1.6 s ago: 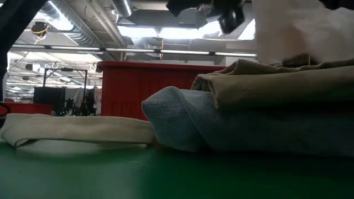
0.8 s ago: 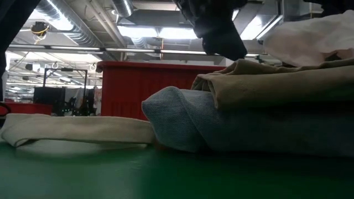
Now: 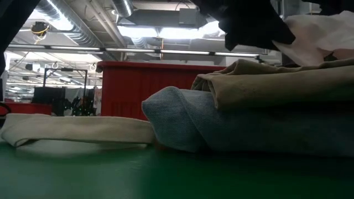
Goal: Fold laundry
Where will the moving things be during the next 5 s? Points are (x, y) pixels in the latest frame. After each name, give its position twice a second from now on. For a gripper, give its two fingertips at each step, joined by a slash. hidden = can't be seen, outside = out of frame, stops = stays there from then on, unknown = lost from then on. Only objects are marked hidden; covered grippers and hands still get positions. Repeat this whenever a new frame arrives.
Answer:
pale pink garment: (324, 39) hidden hidden hidden hidden hidden (285, 54) (282, 56) (279, 59) stops
robot's left gripper: (288, 46)/(293, 39) outside outside outside outside (229, 36)/(229, 36) (209, 59)/(209, 59) (195, 66)/(195, 66) stops
robot's right gripper: outside outside outside outside outside (307, 48)/(306, 48) (303, 50)/(297, 52) (351, 34)/(323, 49) outside/(346, 68) outside outside

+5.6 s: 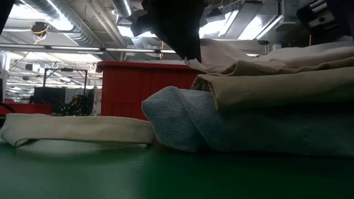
pale pink garment: (279, 59) (280, 59) (280, 59) (286, 48) (278, 50) (261, 60) (254, 67) (256, 70) (262, 69) (266, 70) (268, 71)
robot's left gripper: (197, 66)/(197, 66) (202, 64)/(202, 64) (202, 64)/(202, 64) (201, 62)/(201, 62) (202, 63)/(202, 63) (201, 66)/(201, 66) (200, 67)/(205, 66) (200, 66)/(210, 65) stops
robot's right gripper: outside outside outside outside (278, 12)/(278, 12) (261, 44)/(261, 43) (264, 64)/(264, 64) (265, 66)/(265, 65) (318, 54)/(308, 63) (302, 76)/(297, 76) (344, 49)/(330, 56)

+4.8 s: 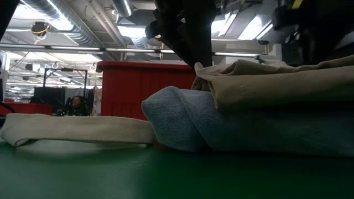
robot's left gripper: (199, 69)/(209, 68) (199, 69)/(209, 68) (199, 69)/(209, 67) (199, 68)/(209, 67) (195, 58)/(203, 55) (238, 37)/(251, 25) (253, 64)/(267, 59) (255, 65)/(268, 60) (250, 70)/(261, 68) (251, 73)/(258, 72) (255, 74)/(261, 72)
robot's right gripper: (316, 68)/(309, 69) outside/(342, 54) outside/(337, 80) (344, 78)/(343, 78) outside outside outside stops

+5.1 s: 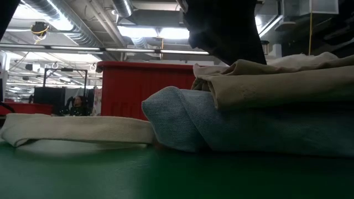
pale pink garment: (274, 67) (274, 68) (274, 68) (272, 67) (265, 59) (263, 49) (257, 39) (254, 86) stops
robot's left gripper: (254, 74)/(262, 71) (251, 75)/(264, 72) (251, 91)/(260, 90) (253, 90)/(258, 89) (249, 39)/(250, 39) (193, 23)/(193, 23) outside outside (230, 12)/outside (253, 43)/(266, 34) (254, 82)/(266, 75)

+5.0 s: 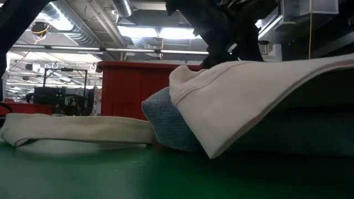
pale pink garment: (254, 87) (254, 87) (254, 87) (254, 87) (254, 87) (254, 87) (254, 87) (254, 87) (254, 87) (254, 84) (254, 79)
robot's left gripper: (254, 82)/(266, 75) (257, 94)/(269, 86) (262, 90)/(263, 90) (262, 83)/(262, 83) (262, 81)/(262, 81) (262, 80)/(263, 80) (264, 79)/(264, 79) (265, 79)/(265, 79) (265, 79)/(265, 79) (261, 80)/(261, 80) (240, 69)/(240, 69)
robot's right gripper: outside outside outside (322, 42)/(310, 49) (292, 69)/(283, 73) (292, 80)/(283, 84) (294, 79)/(285, 84) (289, 76)/(280, 81) (287, 89)/(278, 93) (281, 83)/(280, 84) (261, 76)/(261, 76)

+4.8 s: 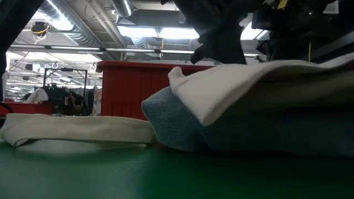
pale pink garment: (254, 80) (254, 78) (259, 72) (273, 60) (282, 56) (281, 62) (279, 64) (278, 65) (274, 67) (273, 68) (273, 70)
robot's left gripper: (247, 70)/(247, 70) (239, 69)/(239, 69) (252, 57)/(252, 57) (280, 25)/(281, 25) (305, 20)/(305, 20) (310, 40)/(318, 34) (291, 32)/(307, 15) (250, 51)/(257, 45) (213, 88)/(218, 88) (230, 59)/(234, 57) (281, 37)/(288, 32)
robot's right gripper: (267, 75)/(266, 76) (259, 75)/(259, 75) (274, 59)/(274, 59) (339, 34)/(338, 35) outside outside outside (341, 41)/(320, 46) (337, 92)/(323, 92) (325, 53)/(311, 58) outside/(330, 55)

